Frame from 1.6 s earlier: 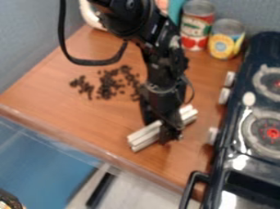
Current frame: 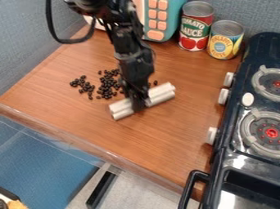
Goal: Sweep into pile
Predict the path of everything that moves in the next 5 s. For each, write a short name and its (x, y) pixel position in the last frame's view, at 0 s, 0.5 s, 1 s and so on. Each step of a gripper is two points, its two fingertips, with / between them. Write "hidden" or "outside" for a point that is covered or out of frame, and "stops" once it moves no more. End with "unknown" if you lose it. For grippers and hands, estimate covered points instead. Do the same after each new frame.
silver aluminum bar: (142, 101) (130, 85) (115, 73) (100, 67) (91, 65) (95, 63) (94, 73) (82, 99) (77, 96) (75, 87) (74, 83)
dark coffee beans: (110, 83) (105, 79) (95, 73) (86, 70) (80, 69) (80, 69) (79, 70) stops
black robot gripper: (131, 101)/(139, 111) (121, 85)/(128, 95) (106, 73)/(115, 82) (90, 69)/(101, 76) (81, 66)/(92, 73) (85, 66)/(97, 72) (83, 75)/(94, 83) (72, 101)/(81, 110) (68, 97)/(76, 107) (66, 87)/(73, 96) (64, 83)/(72, 93)

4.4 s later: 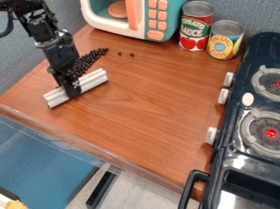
silver aluminum bar: (76, 88) (74, 83) (82, 73) (106, 75) (125, 74) (140, 70) (147, 65) (129, 63) (103, 60) (98, 53) (97, 50)
black robot gripper: (66, 88)/(74, 98) (64, 83)/(72, 93) (72, 74)/(80, 83) (97, 78)/(106, 86) (116, 77)/(127, 83) (132, 72)/(144, 76) (140, 68)/(153, 70) (122, 66)/(135, 67) (97, 65)/(110, 64) (91, 58)/(105, 56) (89, 55)/(103, 55)

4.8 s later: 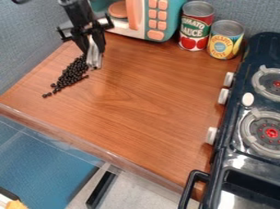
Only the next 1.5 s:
silver aluminum bar: (94, 49) (101, 53) (115, 70) (122, 87)
black robot gripper: (88, 54)/(102, 52) (90, 56)/(105, 59) (104, 75)/(117, 80) (108, 92)/(123, 98)

